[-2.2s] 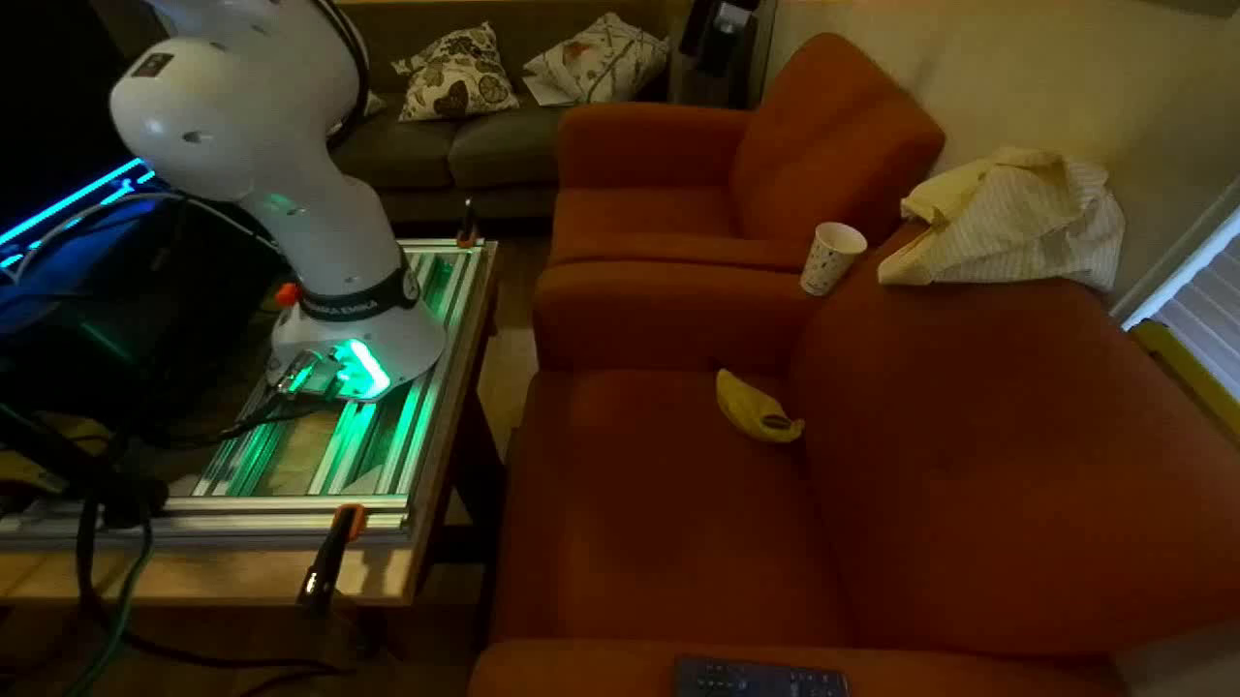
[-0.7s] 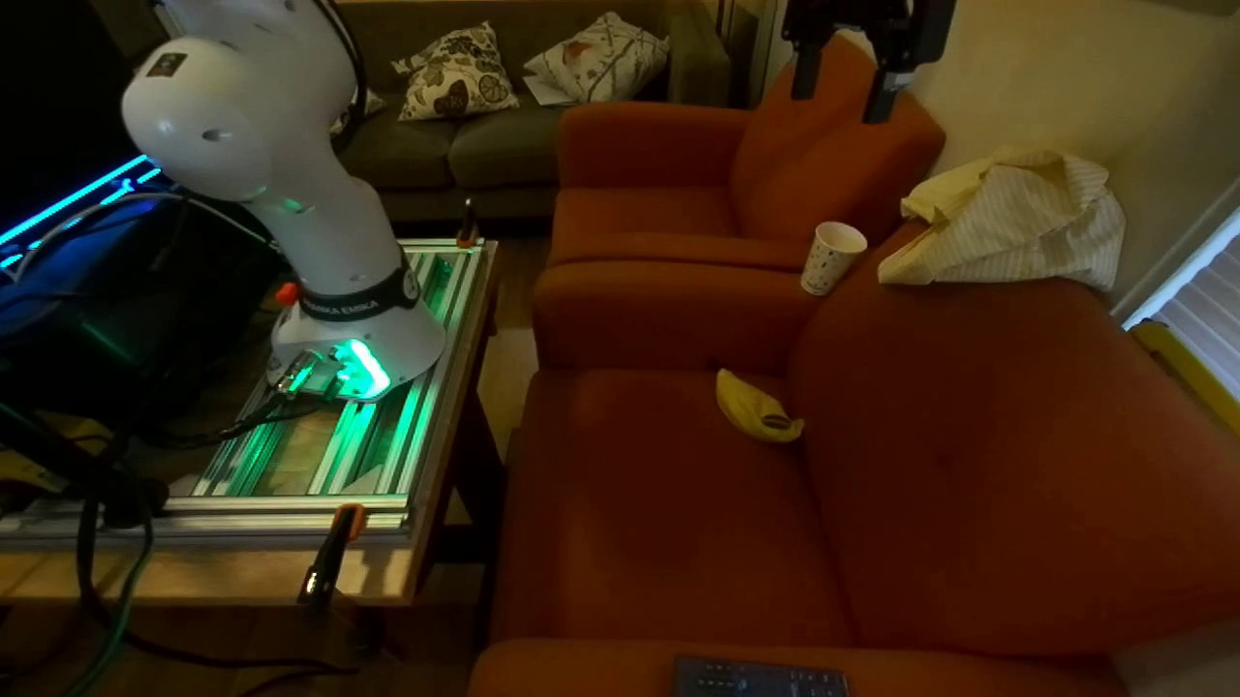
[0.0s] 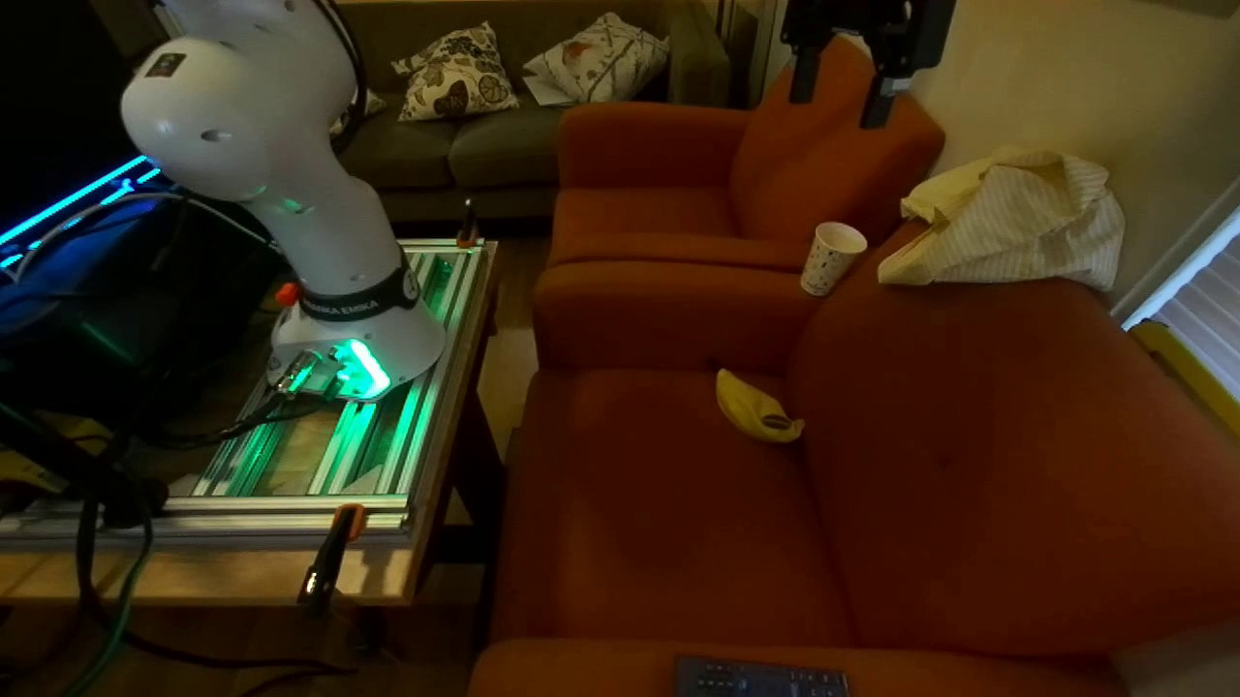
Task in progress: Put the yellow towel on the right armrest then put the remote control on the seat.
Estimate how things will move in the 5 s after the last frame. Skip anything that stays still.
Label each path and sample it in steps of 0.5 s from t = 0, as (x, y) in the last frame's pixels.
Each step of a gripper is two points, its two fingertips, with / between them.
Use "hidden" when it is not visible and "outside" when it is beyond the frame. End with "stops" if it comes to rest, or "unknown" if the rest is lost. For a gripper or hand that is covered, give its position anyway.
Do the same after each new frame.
yellow striped towel: (1011, 223) (1011, 223) (1011, 223) (1011, 223) (1011, 223) (1011, 223) (1011, 223) (1011, 223) (1011, 226) (1004, 231) (975, 248)
gripper: (875, 127)/(807, 105) (919, 148)/(856, 128) (960, 184)/(895, 163) (961, 188)/(896, 166) (970, 140)/(902, 128) (989, 153)/(922, 138) (996, 185)/(936, 162) (995, 202)/(949, 180) (977, 209)/(960, 201) (968, 209)/(966, 209) (949, 213)/(947, 213)

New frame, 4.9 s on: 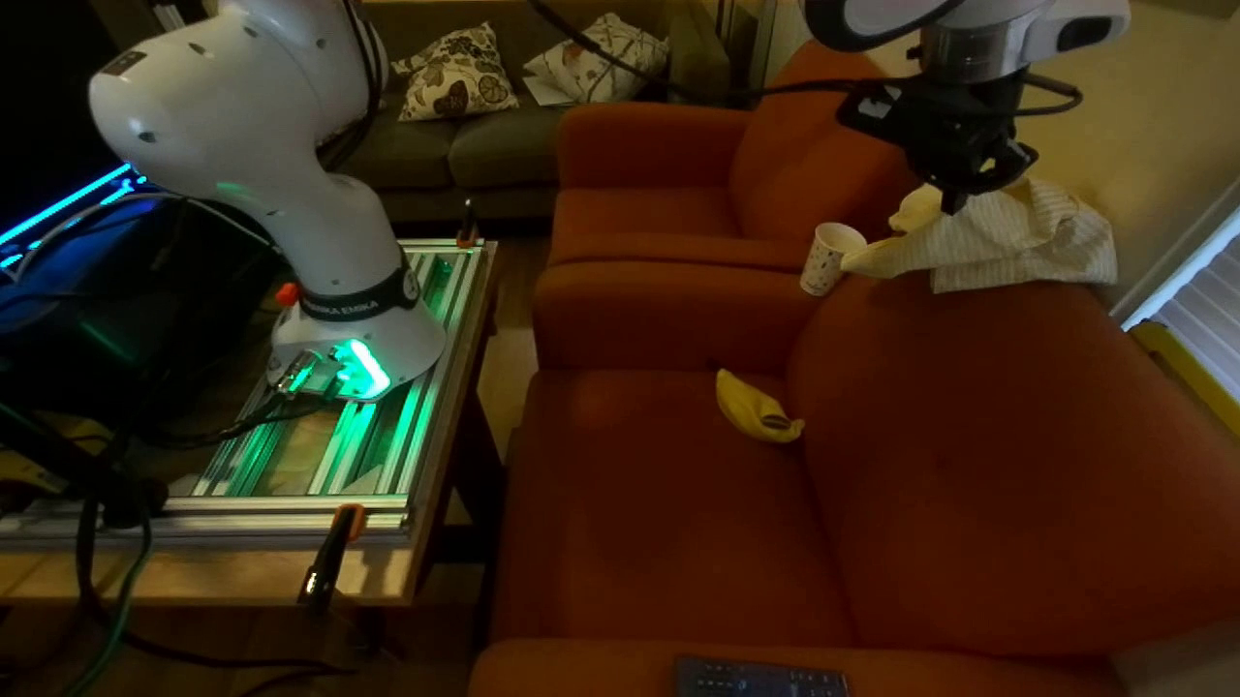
yellow striped towel: (992, 236) (928, 282) (814, 419) (779, 458) (831, 453) (867, 439) (963, 426) (988, 429) (940, 498) (930, 543) (905, 582)
gripper: (955, 210)/(954, 209) (922, 233)/(920, 232) (889, 255)/(887, 254) (858, 285)/(857, 284) (921, 296)/(920, 295) (988, 278)/(987, 277) (1121, 241)/(1119, 240) (1176, 235)/(1175, 234) (1098, 329)/(1097, 328) (1111, 417)/(1110, 415) (1126, 541)/(1126, 539)

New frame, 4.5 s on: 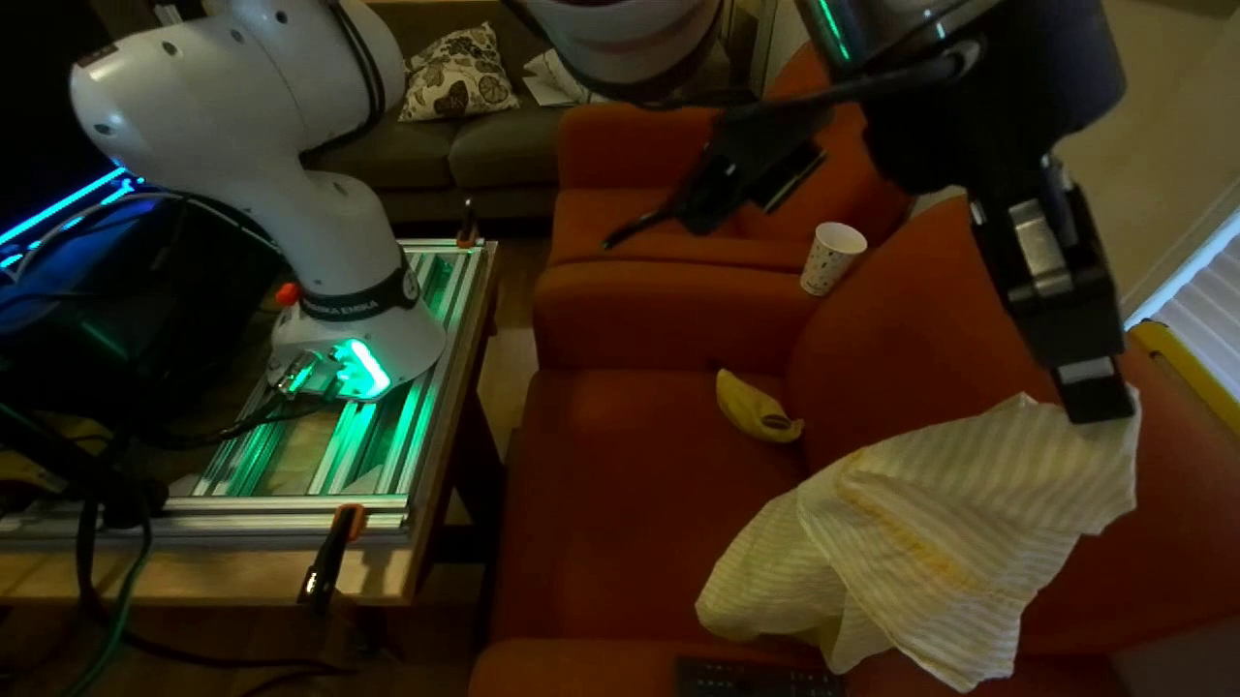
yellow striped towel: (932, 540) (907, 580) (882, 619) (869, 636) (865, 638) stops
gripper: (1107, 409)/(1107, 408) (1126, 533)/(1126, 531) (1120, 675)/(1120, 673) outside outside outside outside/(963, 661) (882, 597)/(876, 503) (852, 563)/(838, 478) (829, 568)/(817, 485) (781, 640)/(777, 546)

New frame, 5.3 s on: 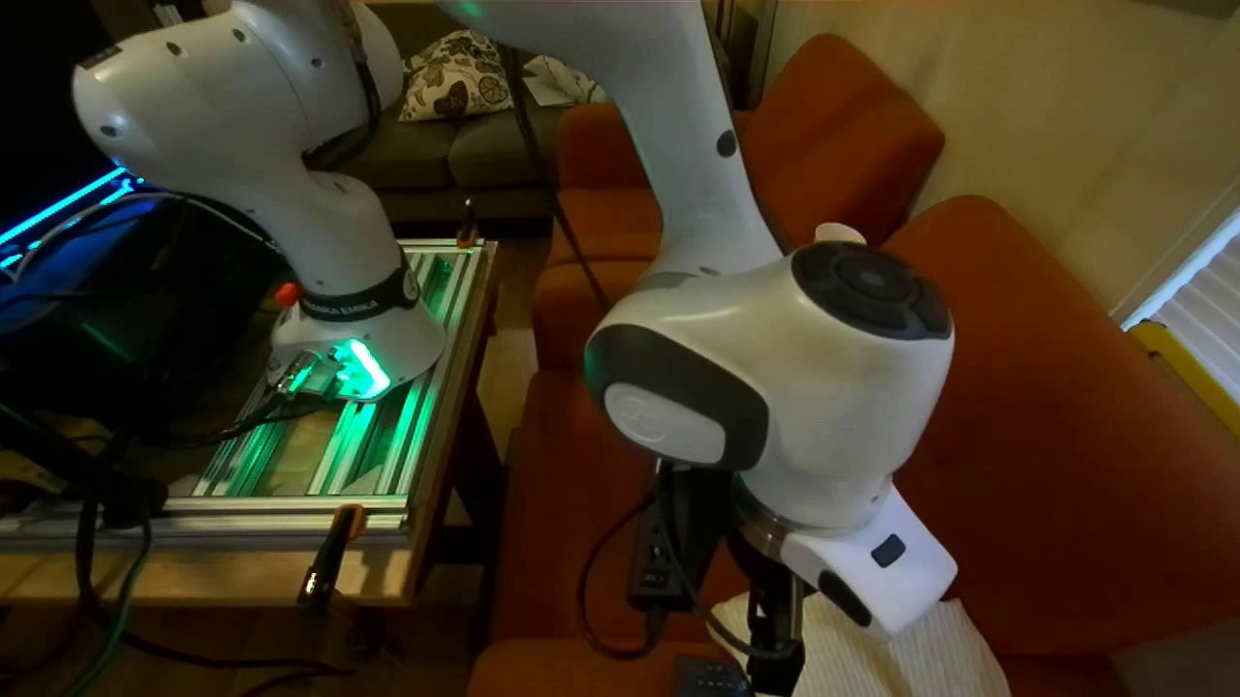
black remote control: (761, 680) (761, 680) hidden hidden hidden hidden hidden hidden hidden hidden (655, 674)
gripper: (761, 669)/(758, 570) (730, 695)/(725, 595) outside/(707, 629) outside/(700, 659) outside/(703, 670) outside/(696, 672) outside/(692, 671) outside/(682, 657) (658, 688)/(661, 636) (623, 679)/(629, 628) (598, 685)/(605, 633)

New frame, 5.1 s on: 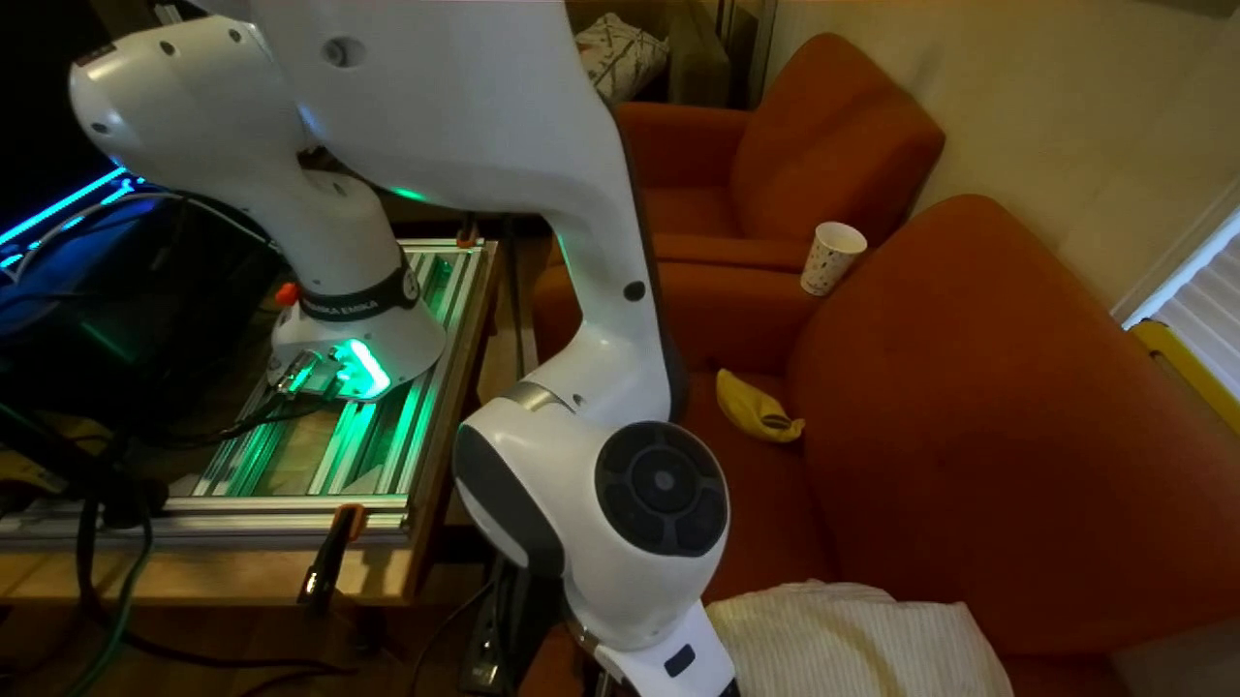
black remote control: (655, 674) (635, 672) (622, 672) (618, 672) (616, 672) (617, 670) (619, 664) (622, 655) (637, 630) (666, 586) (686, 552)
gripper: (595, 685)/(602, 633) (573, 691)/(580, 639) (554, 693)/(561, 641) outside/(546, 645) outside/(532, 634) outside/(571, 638) outside/(625, 632) (625, 685)/(633, 634) (655, 659)/(661, 610) (711, 611)/(710, 564) (730, 575)/(725, 531)

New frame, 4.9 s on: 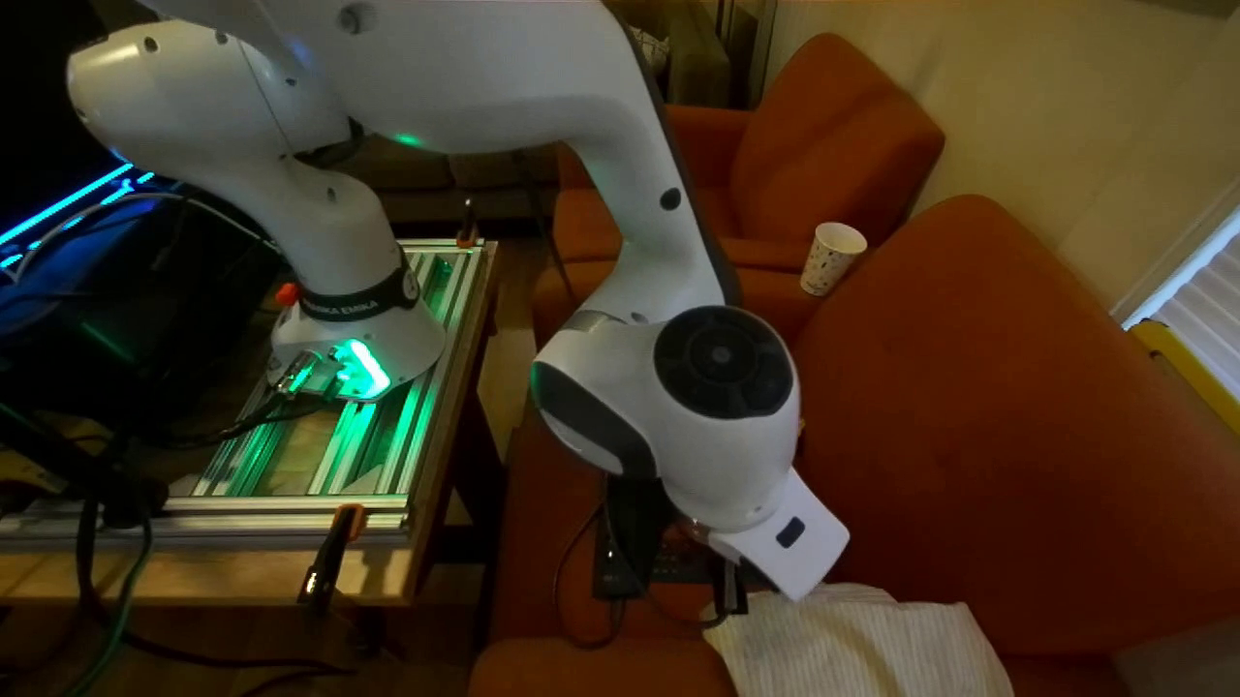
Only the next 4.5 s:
black remote control: (682, 562) (699, 525) (712, 498) (711, 498) (706, 501) (708, 515) (715, 532) stops
gripper: (725, 588)/(721, 542) (736, 533)/(730, 494) (736, 525)/(729, 488) (730, 522)/(723, 486) (713, 515)/(707, 483) (719, 532)/(715, 500) (725, 543)/(722, 512) (733, 553)/(730, 505) (747, 554)/(742, 497) (746, 542)/(742, 485)

